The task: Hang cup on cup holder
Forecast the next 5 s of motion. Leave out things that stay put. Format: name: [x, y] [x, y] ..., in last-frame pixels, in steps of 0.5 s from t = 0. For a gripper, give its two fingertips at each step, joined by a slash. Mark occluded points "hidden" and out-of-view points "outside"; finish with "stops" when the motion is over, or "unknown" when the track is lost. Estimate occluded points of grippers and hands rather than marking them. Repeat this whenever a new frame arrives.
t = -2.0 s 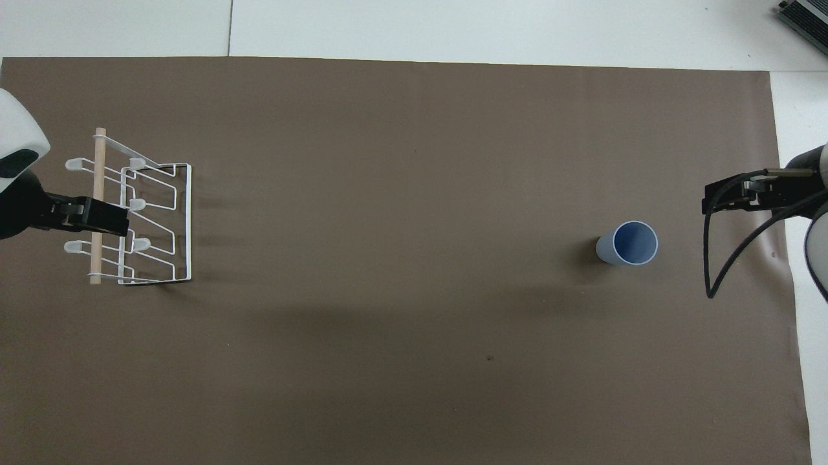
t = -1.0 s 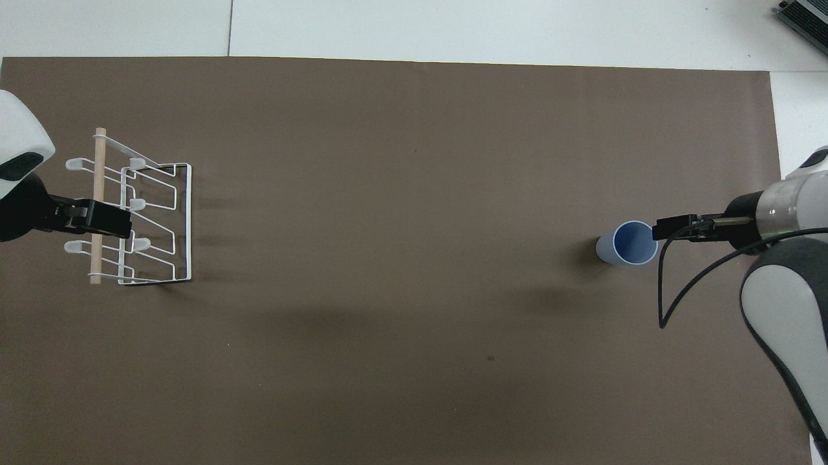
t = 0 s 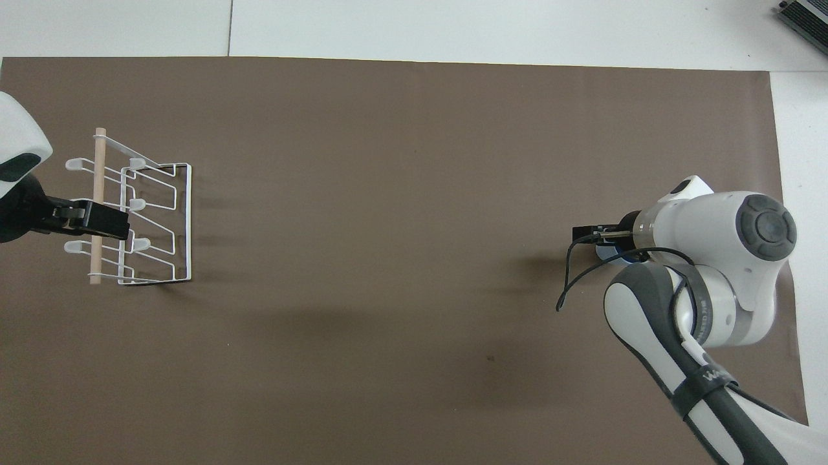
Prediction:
blue plastic cup: [627, 243] [625, 242] [614, 237] [534, 212] [428, 201] [347, 209] [301, 228] stops
robot's left gripper: [123, 229]/[50, 224] [126, 236]/[54, 231] [127, 240]/[54, 235] [130, 238]/[59, 234] [173, 226]/[117, 256] [209, 191]/[191, 254] [219, 160]/[214, 230] [257, 180]/[249, 246] [261, 178]/[253, 245] [281, 178]/[271, 243] [282, 180]/[269, 243]
robot's right gripper: [622, 236]/[577, 235] [600, 241]/[588, 241] [594, 237]/[591, 237] [523, 209]/[521, 208] [413, 193]/[412, 192] [342, 194]/[342, 192] [301, 220]/[300, 219] stops

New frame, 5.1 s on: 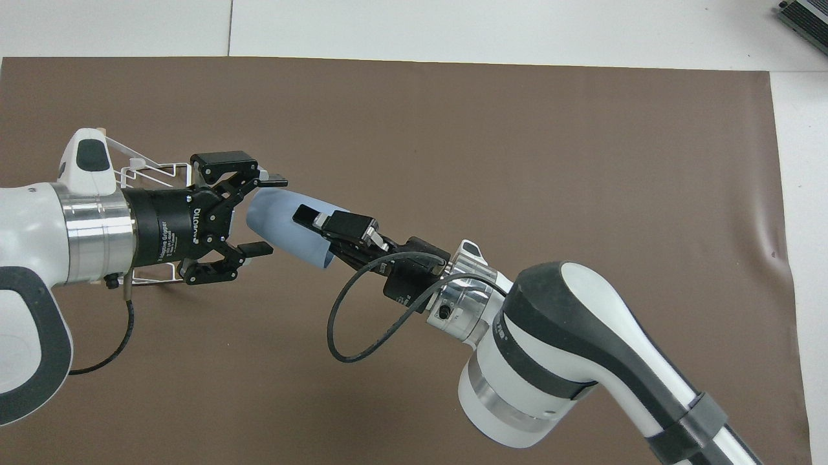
blue plastic cup: [295, 227] [300, 227] [303, 230] [296, 223] [247, 216] [199, 206] [147, 173] [115, 131] [115, 124] [122, 135] [130, 146]
robot's left gripper: [282, 180]/[269, 243] [292, 189]/[281, 234] [297, 192]/[285, 237] [285, 187]/[275, 232] [237, 178]/[227, 222] [187, 175]/[164, 209] [141, 141]/[105, 168] [115, 99]/[73, 119] [115, 98]/[73, 115] [127, 114]/[85, 128] [134, 125]/[93, 139]
robot's right gripper: [297, 215]/[296, 214] [301, 215]/[300, 213] [304, 218]/[301, 209] [335, 231]/[312, 214] [391, 194]/[346, 212] [487, 155]/[450, 196] [617, 177]/[577, 213] [677, 209]/[618, 213] [698, 218]/[639, 207] [708, 217]/[648, 205] [707, 217]/[647, 205]

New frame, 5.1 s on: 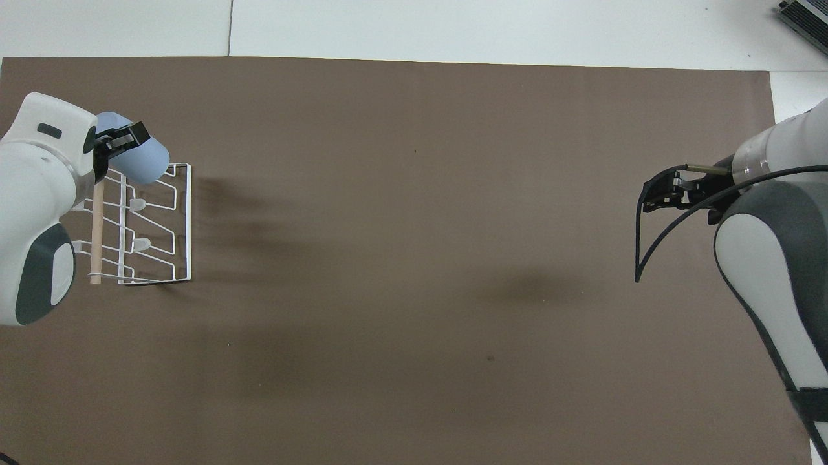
blue plastic cup: [132, 149] [149, 164] [160, 173] stops
robot's left gripper: [136, 127]/[96, 141] [146, 134]/[93, 151] [137, 138]/[77, 150] [165, 182]/[103, 185] [141, 192]/[72, 194] [118, 200]/[44, 196] [125, 208]/[53, 201] [116, 212]/[44, 208] [111, 214]/[40, 211] [112, 219]/[41, 216] [112, 220]/[41, 218]

